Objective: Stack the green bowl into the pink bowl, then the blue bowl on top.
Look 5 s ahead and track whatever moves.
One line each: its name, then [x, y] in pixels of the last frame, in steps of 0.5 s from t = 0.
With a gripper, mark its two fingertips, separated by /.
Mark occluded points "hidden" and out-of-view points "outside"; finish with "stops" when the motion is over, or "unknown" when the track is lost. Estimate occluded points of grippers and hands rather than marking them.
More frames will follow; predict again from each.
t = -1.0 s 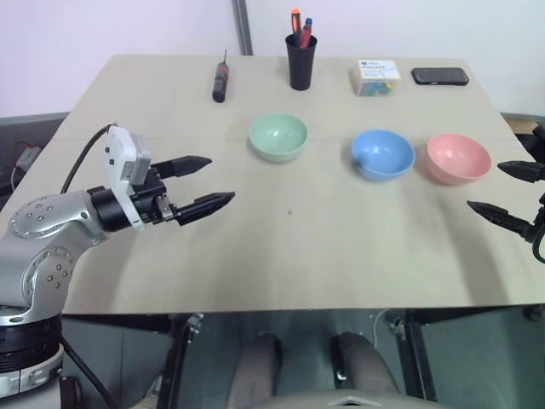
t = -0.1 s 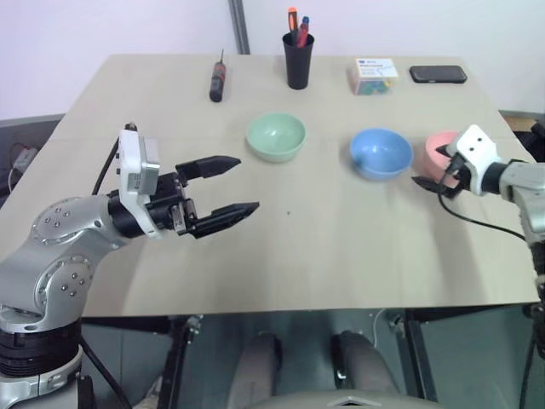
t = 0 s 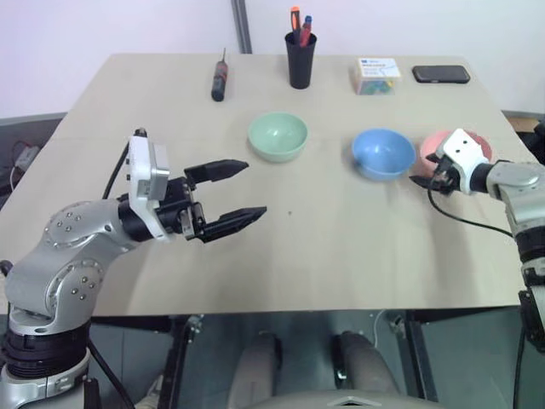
pink bowl: [456, 156] [457, 152] [386, 193] [367, 197] [347, 201] stops
green bowl: [278, 137] [278, 137] [278, 137] [278, 137] [278, 137] [278, 137] [304, 150] [350, 190] [348, 193] stops
blue bowl: [382, 154] [382, 154] [382, 154] [382, 154] [382, 154] [382, 154] [382, 154] [382, 154] [382, 154] [382, 154] [367, 168]
left gripper: [249, 164]/[267, 208] [254, 173]/[274, 215] [251, 169]/[271, 210] [239, 156]/[260, 186] [227, 142]/[250, 161] [278, 149]/[277, 170] [298, 166]/[296, 177] [328, 195]/[325, 212] [285, 186]/[296, 215] [250, 179]/[272, 217] [251, 174]/[274, 213]
right gripper: [425, 157]/[409, 177] [435, 164]/[427, 171] [377, 216]/[367, 226] [375, 185]/[357, 212] [372, 154]/[347, 198] [397, 150]/[364, 187] [415, 157]/[380, 193] [431, 166]/[397, 199] [402, 162]/[385, 193] [373, 166]/[375, 183] [359, 179]/[357, 197]

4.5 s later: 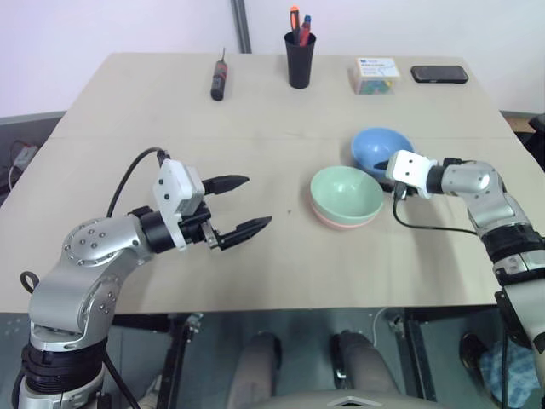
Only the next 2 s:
blue bowl: [382, 154] [367, 168] [351, 182] stops
left gripper: [250, 179]/[272, 217] [251, 174]/[274, 213] [252, 170]/[275, 208] [235, 182]/[259, 219] [221, 196]/[243, 233]
right gripper: [373, 166]/[375, 183] [359, 179]/[357, 197] [346, 191]/[339, 211] [411, 200]/[393, 232] [451, 204]/[427, 242]

